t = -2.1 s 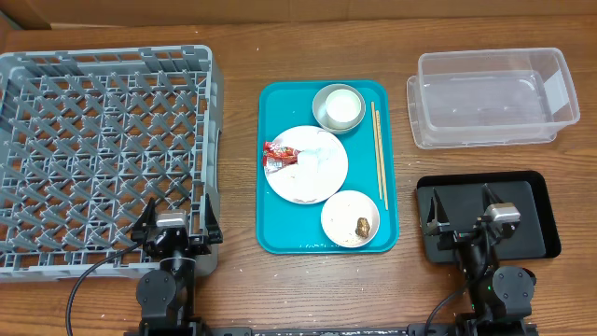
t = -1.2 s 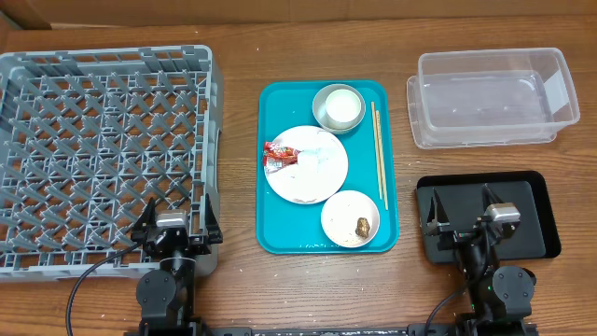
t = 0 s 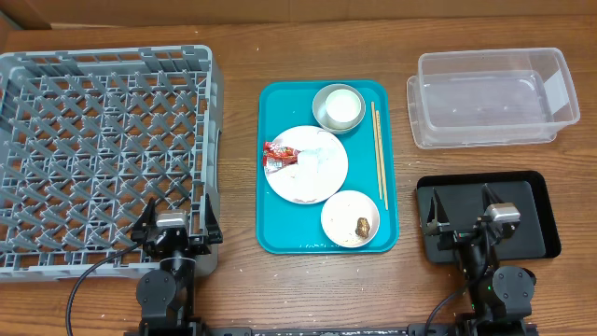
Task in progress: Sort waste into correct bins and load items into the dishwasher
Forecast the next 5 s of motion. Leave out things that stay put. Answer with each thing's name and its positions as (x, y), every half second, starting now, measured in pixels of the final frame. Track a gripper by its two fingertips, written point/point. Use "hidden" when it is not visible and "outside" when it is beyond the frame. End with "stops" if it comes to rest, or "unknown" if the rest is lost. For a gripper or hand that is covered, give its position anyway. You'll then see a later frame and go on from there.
large white napkin: (315, 164) (315, 164) (315, 164) (315, 164) (315, 164) (315, 164) (315, 164) (327, 154) (351, 131) (409, 112) (498, 97)
robot's right gripper: (433, 190)/(482, 187) (433, 190)/(482, 187) (408, 203)/(441, 183) (485, 174)/(506, 153) (362, 92)/(385, 104) (296, 148)/(340, 163) (304, 170)/(330, 178) (315, 178)/(315, 178) (320, 145)/(320, 145) (452, 77)/(452, 77) (447, 43)/(482, 74)

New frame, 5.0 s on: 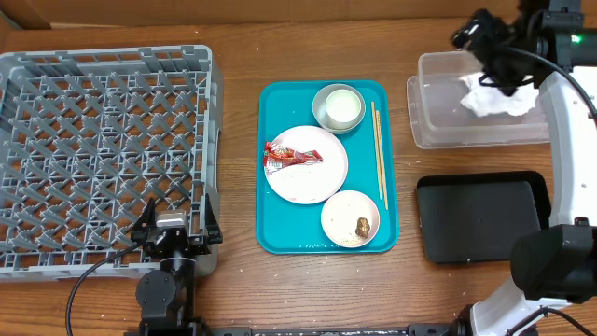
crumpled white napkin: (303, 180) (303, 180) (303, 180) (303, 180) hidden (323, 82) (453, 90) (493, 98) (497, 100) stops
robot's right gripper: (456, 41)/(492, 73) (299, 119)/(344, 125) (279, 156)/(323, 158) (283, 191)/(310, 194) (299, 196)/(300, 196) (318, 136)/(318, 136) (465, 52)/(478, 63) (406, 64)/(443, 86) (293, 150)/(325, 122) (280, 173)/(301, 144) (282, 172)/(297, 153)

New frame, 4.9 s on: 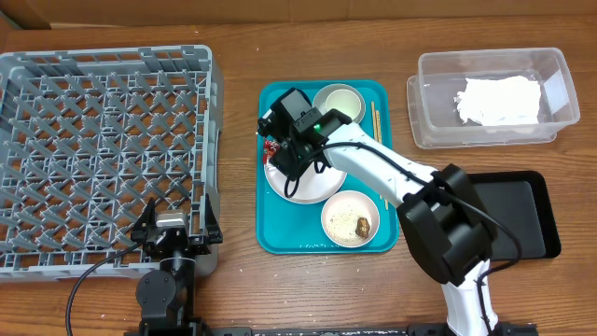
red snack wrapper: (290, 155) (306, 157) (396, 67) (446, 96) (465, 107) stops
robot's left gripper: (155, 200)/(206, 196) (155, 200)/(206, 196) (155, 200)/(206, 196) (155, 200)/(206, 196) (155, 200)/(206, 196) (155, 200)/(206, 196) (155, 200)/(206, 196) (176, 181)/(231, 202) (216, 87)/(259, 122) (288, 67)/(331, 87) (301, 59)/(349, 83)
robot's right gripper: (280, 169)/(297, 149) (293, 153)/(293, 153) (415, 44)/(415, 44) (467, 37)/(491, 71) (402, 59)/(442, 88) (289, 133)/(338, 135) (289, 105)/(338, 108) (407, 48)/(455, 71) (507, 30)/(550, 68) stops

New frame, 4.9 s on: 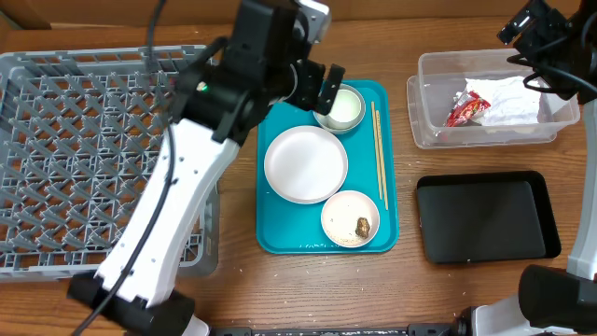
white cup: (342, 107) hidden hidden hidden hidden (164, 51) (124, 93) (116, 111) (123, 118) (117, 127) (113, 140)
robot's left gripper: (287, 57)/(338, 79) (345, 92)/(375, 116) (349, 109)/(367, 125) (354, 115)/(358, 118) (355, 98)/(355, 98) (159, 39)/(159, 38) (95, 85)/(95, 85) (97, 96)/(97, 96) (111, 109)/(111, 109) (97, 146)/(94, 138) (77, 141)/(76, 134)

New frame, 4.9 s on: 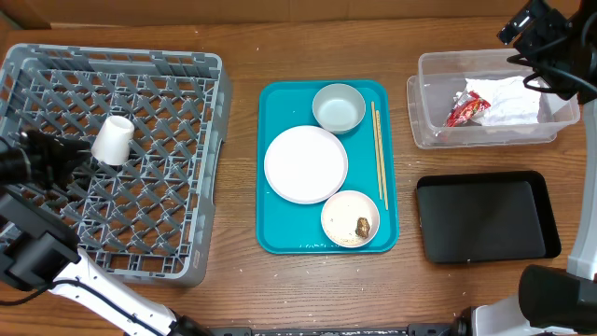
grey bowl: (339, 108) (339, 108) (339, 108) (339, 108) (339, 108) (339, 108) (339, 108) (338, 108) (333, 105) hidden (124, 30)
robot's left gripper: (88, 151)/(88, 142) (116, 106)/(116, 106) (120, 117)/(120, 117) (121, 120)/(121, 120) (105, 133)/(105, 133) (55, 129)/(55, 129) (233, 61)/(263, 55) (347, 105)/(375, 120) (351, 119)/(358, 124) (357, 108)/(357, 108) outside

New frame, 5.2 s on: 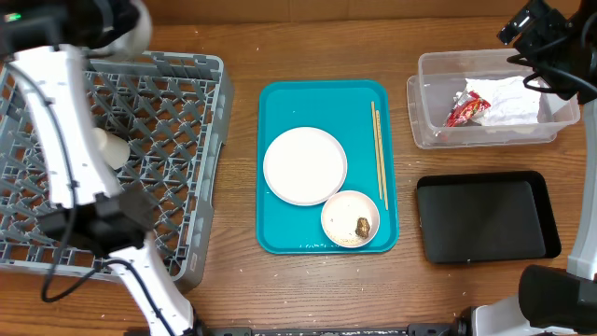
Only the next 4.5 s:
grey bowl: (124, 30) (117, 66) (124, 65) (117, 83) (111, 102) (107, 107) stops
robot's left gripper: (132, 16)/(132, 16) (114, 44)/(114, 44) (116, 50)/(116, 50) (100, 69)/(100, 66) (54, 109)/(55, 97) (84, 94)/(84, 94) (89, 105)/(89, 105) (80, 94)/(80, 93) (120, 92)/(120, 92) (54, 125)/(54, 125)

